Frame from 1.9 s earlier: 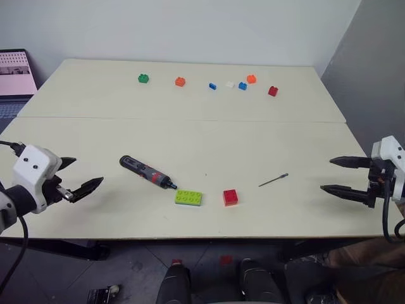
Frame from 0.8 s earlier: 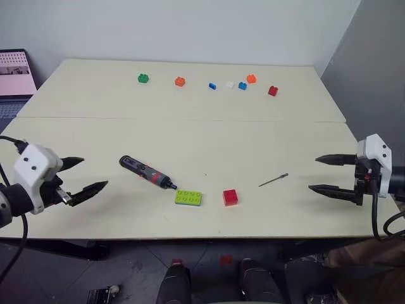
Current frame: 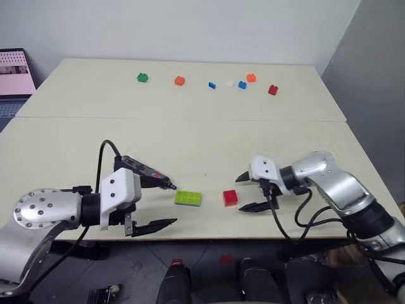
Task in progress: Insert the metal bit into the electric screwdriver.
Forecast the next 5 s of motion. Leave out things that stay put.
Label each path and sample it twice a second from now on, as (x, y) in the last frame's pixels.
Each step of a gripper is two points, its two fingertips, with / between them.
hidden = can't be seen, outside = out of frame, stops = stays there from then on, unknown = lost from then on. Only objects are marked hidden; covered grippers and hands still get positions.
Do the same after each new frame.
red and orange toy block: (230, 198) (231, 195) (251, 183) (323, 171) (343, 168) (339, 167) hidden hidden (340, 168) hidden (340, 168)
lime green and blue toy brick: (188, 198) (188, 198) (188, 198) (188, 198) (188, 198) (186, 198) (187, 199) (184, 201) (188, 201) (270, 182) (330, 180)
left gripper: (171, 182)/(178, 219) (179, 183)/(184, 221) (190, 171)/(199, 206) (213, 162)/(222, 196) (219, 161)/(228, 194) (189, 168)/(197, 200) (165, 175)/(172, 207) (162, 179)/(167, 212) (162, 180)/(168, 213) (196, 165)/(204, 199) (217, 157)/(225, 190)
right gripper: (235, 182)/(238, 210) (227, 186)/(230, 203) (248, 175)/(249, 188) (318, 165)/(317, 174) (336, 161)/(331, 165) (314, 150)/(301, 168) (265, 162)/(256, 186) (220, 181)/(216, 199) (192, 193)/(191, 207) (276, 178)/(270, 189) (337, 182)/(329, 188)

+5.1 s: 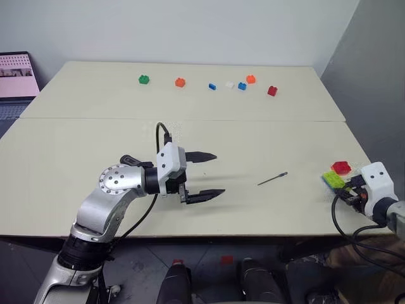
red and orange toy block: (340, 168) (340, 168) hidden (348, 171) (346, 170) (346, 170) (346, 170) (346, 170) (348, 172) hidden hidden
lime green and blue toy brick: (335, 182) (336, 184) hidden hidden (340, 187) (340, 187) (340, 187) (340, 187) hidden (341, 188) (341, 188)
dark gray electric screwdriver: (147, 172) (147, 172) (147, 172) (151, 170) (149, 170) (149, 170) (151, 170) (153, 172) (203, 142) (211, 136) (199, 138)
left gripper: (218, 156)/(226, 189) (211, 160)/(218, 193) (158, 157)/(165, 187) (159, 160)/(153, 190) (172, 166)/(156, 190) (173, 166)/(159, 191) (168, 175)/(163, 189) (168, 177)/(165, 187) (217, 127)/(221, 135) (216, 117)/(225, 125) (201, 118)/(211, 125)
right gripper: (342, 185)/(333, 190) (347, 181)/(328, 190) (281, 162)/(275, 195) (260, 173)/(257, 210) (257, 181)/(251, 218) (258, 181)/(252, 217) (260, 182)/(254, 218) (261, 181)/(256, 217) (268, 165)/(259, 199) (268, 143)/(255, 174) (266, 143)/(254, 174)

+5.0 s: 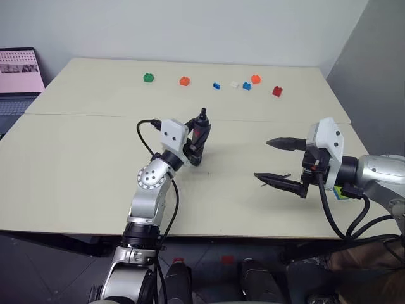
dark gray electric screwdriver: (199, 138) (209, 135) (213, 143) (205, 146) (200, 149) (199, 148) (198, 148) (203, 147) (215, 141) (226, 138) (228, 144)
thin metal bit: (277, 180) (277, 180) (277, 180) (275, 180) (275, 180) (272, 179) (272, 178) (271, 165) (273, 137) (272, 111) (268, 102)
left gripper: (201, 118)/(211, 125) (209, 114)/(221, 121) (215, 122)/(225, 129) (204, 127)/(216, 134) (198, 130)/(211, 137) (197, 129)/(211, 136) (197, 129)/(210, 136) (201, 128)/(215, 134) (214, 122)/(227, 129) (225, 118)/(238, 125) (228, 124)/(240, 132)
right gripper: (266, 143)/(254, 174) (271, 139)/(259, 170) (271, 139)/(261, 170) (272, 144)/(262, 175) (275, 151)/(270, 182) (276, 165)/(286, 192) (271, 169)/(280, 184) (273, 163)/(276, 167) (274, 138)/(275, 142) (271, 117)/(271, 120) (266, 108)/(266, 112)

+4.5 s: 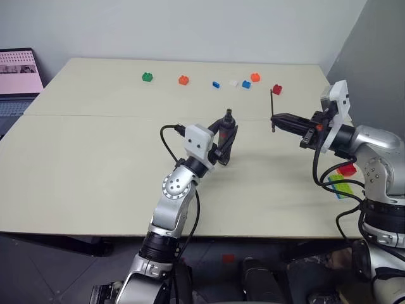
dark gray electric screwdriver: (226, 138) (228, 144) (229, 150) (227, 158) (224, 163) (222, 167) (221, 167) (221, 167) (221, 167) (221, 167) (212, 159)
thin metal bit: (272, 111) (268, 102) (264, 92) (257, 92) (245, 98) (232, 110) (230, 115) (228, 120) (231, 124) (233, 126) (232, 129)
left gripper: (225, 118)/(238, 125) (228, 124)/(240, 132) (230, 130)/(243, 139) (228, 138)/(240, 148) (226, 144)/(237, 156) (223, 148)/(234, 161) (223, 148)/(234, 160) (223, 148)/(234, 160) (223, 147)/(233, 160) (224, 148)/(234, 161) (219, 144)/(227, 156)
right gripper: (271, 117)/(271, 120) (266, 108)/(266, 112) (261, 100)/(261, 104) (253, 101)/(252, 105) (242, 108)/(241, 112) (228, 118)/(228, 122) (228, 122)/(227, 126) (227, 126)/(226, 130) (228, 131)/(227, 135) (229, 135)/(229, 142) (244, 136)/(240, 155)

